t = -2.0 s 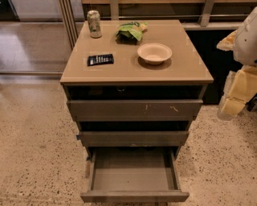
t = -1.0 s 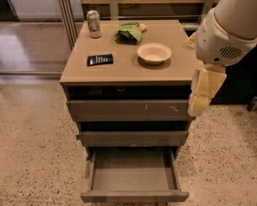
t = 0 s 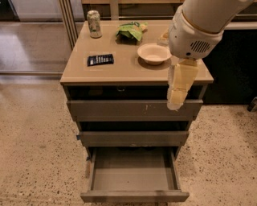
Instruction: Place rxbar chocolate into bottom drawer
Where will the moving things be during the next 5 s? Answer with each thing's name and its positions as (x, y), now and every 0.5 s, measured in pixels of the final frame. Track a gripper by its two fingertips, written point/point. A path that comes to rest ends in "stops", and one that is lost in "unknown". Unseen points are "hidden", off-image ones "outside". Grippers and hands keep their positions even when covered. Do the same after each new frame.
yellow-fingered robot gripper: (173, 108)/(158, 43) (166, 105)/(147, 42) (164, 103)/(143, 42) (158, 98)/(136, 39) (153, 91)/(129, 34) (151, 82)/(127, 30) (148, 75)/(124, 25) (142, 71)/(117, 23) (136, 66)/(109, 20) (130, 61)/(101, 18) (123, 58)/(95, 17)

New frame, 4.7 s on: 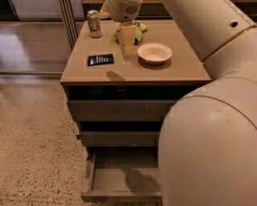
yellow-fingered robot gripper: (128, 60)/(98, 17) (120, 58)/(93, 17) (112, 58)/(90, 18) (114, 58)/(93, 18) (122, 61)/(101, 18) (118, 65)/(97, 25) (115, 69)/(94, 33) (113, 71)/(94, 34) (112, 73)/(94, 38) (110, 75)/(93, 40) (108, 76)/(92, 41)

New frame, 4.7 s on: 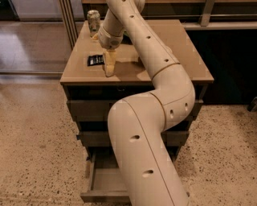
yellow-fingered robot gripper: (109, 76)/(92, 41) (108, 77)/(92, 42) (107, 77)/(92, 42) (105, 76)/(91, 42) (103, 76)/(89, 41) (103, 76)/(88, 41) (103, 77)/(89, 42) (104, 77)/(89, 44) (102, 75)/(91, 53) (100, 73)/(93, 60) (100, 73)/(92, 54)

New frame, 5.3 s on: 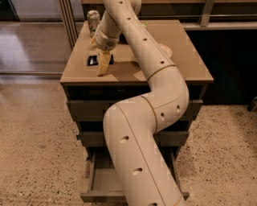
yellow-fingered robot gripper: (100, 74)/(90, 48) (103, 76)/(89, 43) (105, 77)/(90, 41) (107, 77)/(92, 40) (110, 77)/(95, 39) (113, 77)/(97, 39) (115, 74)/(96, 36) (110, 70)/(92, 31) (109, 69)/(91, 29) (110, 69)/(92, 29) (113, 70)/(95, 31)

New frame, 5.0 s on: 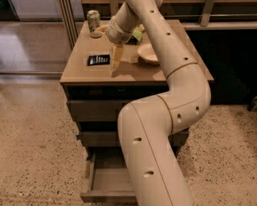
yellow-fingered robot gripper: (113, 70)/(95, 31) (112, 73)/(95, 33) (112, 78)/(95, 41) (111, 79)/(94, 44) (110, 80)/(93, 47) (107, 77)/(91, 42) (106, 73)/(90, 37) (105, 73)/(90, 38) (106, 74)/(92, 39) (107, 76)/(94, 42) (109, 79)/(96, 46)

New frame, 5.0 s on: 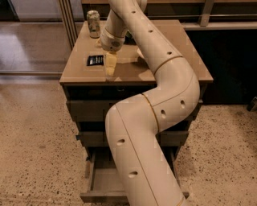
yellow-fingered robot gripper: (109, 79)/(96, 46) (110, 80)/(97, 48) (111, 81)/(97, 49) (107, 80)/(92, 47) (103, 78)/(88, 44) (104, 78)/(89, 44) (110, 76)/(95, 42) (119, 72)/(105, 37) (125, 69)/(112, 33) (131, 70)/(115, 33) (133, 72)/(116, 33)

